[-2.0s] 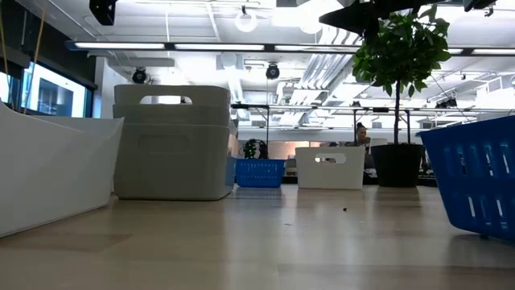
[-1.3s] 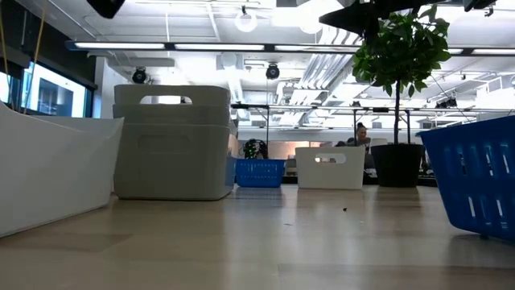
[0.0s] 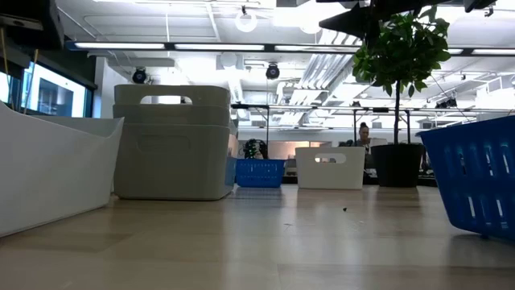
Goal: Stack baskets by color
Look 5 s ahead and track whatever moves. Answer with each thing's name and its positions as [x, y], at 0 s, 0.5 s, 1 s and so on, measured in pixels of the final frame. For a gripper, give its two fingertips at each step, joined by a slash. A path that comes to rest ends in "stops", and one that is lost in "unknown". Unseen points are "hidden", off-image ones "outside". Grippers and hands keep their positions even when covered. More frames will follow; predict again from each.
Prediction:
white plastic basket: [47, 168] [47, 151] [55, 70] [62, 20] [60, 35] [55, 57] [51, 76] [47, 95] [45, 101] [47, 85] [45, 105]
robot's left gripper: outside outside outside outside [16, 35]/[16, 35] outside [2, 83]/[2, 83] outside outside outside outside
robot's right gripper: [315, 0]/[318, 23] [315, 1]/[318, 24] [315, 3]/[318, 26] [316, 7]/[319, 29] [316, 10]/[319, 31] [316, 11]/[319, 32] [316, 15]/[320, 35] [317, 20]/[322, 40] stops

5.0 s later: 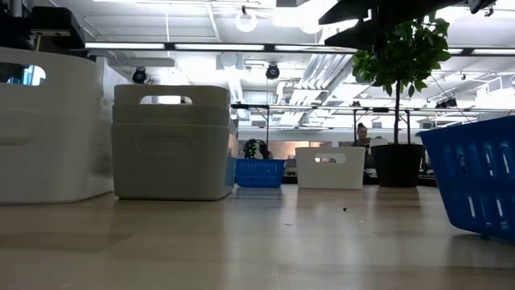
white plastic basket: [45, 105] [46, 116] [46, 127] [47, 139] stops
white plastic basket: [330, 168] [330, 168] [330, 168] [330, 168] [330, 168] [330, 168] [330, 168] [330, 168] [330, 168] [330, 168] [325, 149]
robot's left gripper: outside outside [19, 89]/outside [60, 49]/[15, 47] outside outside outside outside outside outside outside
robot's right gripper: [317, 23]/[323, 42] [317, 25]/[324, 43] [317, 25]/[324, 44] [317, 26]/[324, 44] [317, 26]/[324, 44] [318, 21]/[321, 39] [315, 2]/[319, 23] [319, 31]/[325, 48] [331, 100]/[338, 102] [337, 135]/[342, 133] [346, 167]/[348, 162]

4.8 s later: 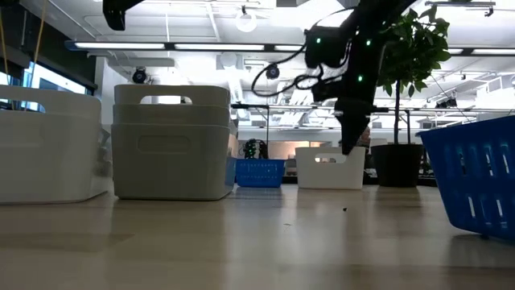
white plastic basket: [330, 168] [318, 120] [306, 73] [294, 26] [299, 26] [293, 27] [286, 33] [251, 32] [177, 27] [148, 28] [146, 24]
robot's right gripper: [344, 155]/[347, 151] [348, 169]/[348, 169] [325, 104]/[325, 104] outside outside outside outside outside outside outside outside

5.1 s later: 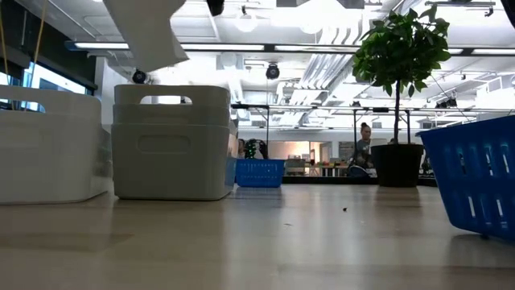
white plastic basket: [47, 139] [47, 139] [49, 136] [59, 135] [64, 135] [66, 136] [66, 136] [66, 136] [66, 136] [71, 138] [91, 143]
white plastic basket: [48, 158] [48, 158] [50, 157] [59, 157] [63, 157] [65, 157] [65, 157] [65, 157] [65, 157] [69, 158] [89, 160]
white plastic basket: [145, 24] [66, 40] [63, 68] [67, 81] [70, 82] [71, 85] [71, 85] [71, 85] [71, 85] [75, 87] [103, 92]
stack of gray baskets: [174, 143] [174, 143] [182, 143] [193, 143] [197, 143] [201, 145] [202, 145] [202, 145] [202, 145] [202, 145] [216, 146]
robot's right gripper: outside outside [74, 66]/[74, 66] [104, 95]/[104, 95] [107, 97]/[107, 97] [114, 86]/[115, 87] [117, 72]/[116, 73] [151, 80]/[144, 81] [150, 86]/[148, 87] [151, 87]/[151, 87] [167, 74]/[167, 74]

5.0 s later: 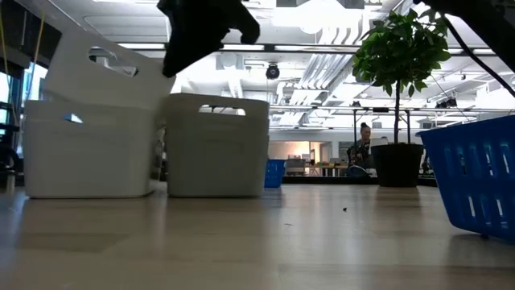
white plastic basket: [91, 143] [118, 143] stops
white plastic basket: [89, 160] [117, 160] stops
white plastic basket: [103, 92] [126, 93] [121, 110] [117, 123] stops
stack of gray baskets: [216, 146] [234, 147] stops
robot's right gripper: [167, 74]/[167, 74] [187, 85]/[187, 85] [182, 90]/[182, 90] [175, 78]/[167, 75] [237, 73]/[231, 80] [282, 48]/[279, 56] [303, 52]/[303, 58] [304, 1]/[303, 10] outside/[301, 7] [302, 5]/[302, 7] [302, 4]/[302, 4]

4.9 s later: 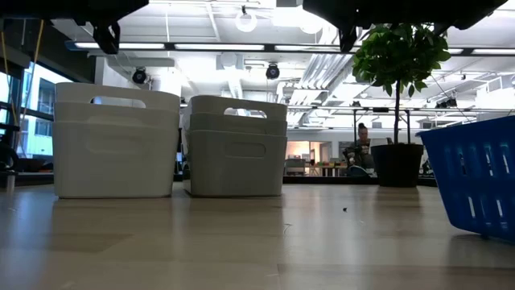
robot's left gripper: [150, 0]/[150, 0] outside outside outside outside stops
robot's right gripper: [302, 5]/[302, 6] [302, 3]/[302, 3] [302, 6]/[302, 6] [300, 36]/[300, 36] [273, 105]/[280, 108] [277, 153]/[295, 157] [276, 136]/[292, 140] [337, 80]/[340, 98] [478, 80]/[478, 82] outside [512, 156]/[512, 156]

